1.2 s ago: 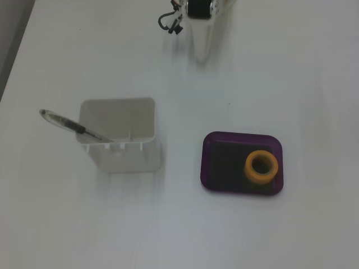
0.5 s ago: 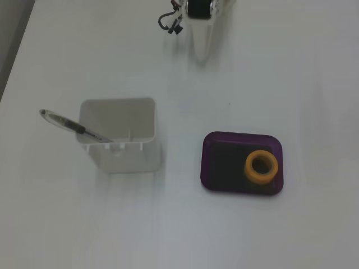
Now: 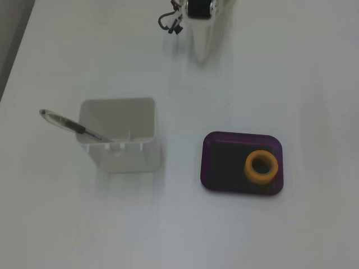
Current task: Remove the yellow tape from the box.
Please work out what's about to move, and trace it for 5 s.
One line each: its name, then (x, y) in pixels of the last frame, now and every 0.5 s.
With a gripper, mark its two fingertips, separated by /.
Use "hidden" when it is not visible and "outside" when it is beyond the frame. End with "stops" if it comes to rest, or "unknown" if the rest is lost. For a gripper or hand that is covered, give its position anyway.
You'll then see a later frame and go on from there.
yellow tape roll: (261, 167) (261, 167) (261, 167) (261, 167) (261, 167) (261, 167) (261, 167) (261, 165) (253, 144) (235, 109) (221, 99)
gripper: (202, 55)/(201, 55) (202, 55)/(201, 55) (202, 55)/(201, 55) (201, 54)/(201, 54) (198, 37)/(198, 37) (246, 75)/(252, 81) (256, 134)/(263, 143) (255, 153)/(261, 162) (262, 136)/(262, 136) (227, 91)/(227, 91) (219, 93)/(219, 93)

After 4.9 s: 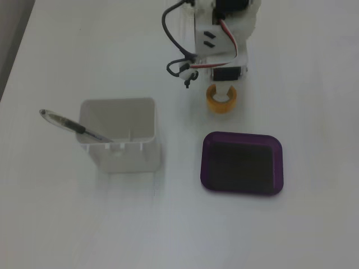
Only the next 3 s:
yellow tape roll: (222, 99) (219, 101) (217, 104) stops
gripper: (221, 91)/(221, 91) (219, 95)/(220, 102) (194, 55)/(192, 62) (199, 54)/(197, 59) (199, 61)/(198, 63) (200, 60)/(200, 60) (200, 60)/(200, 60)

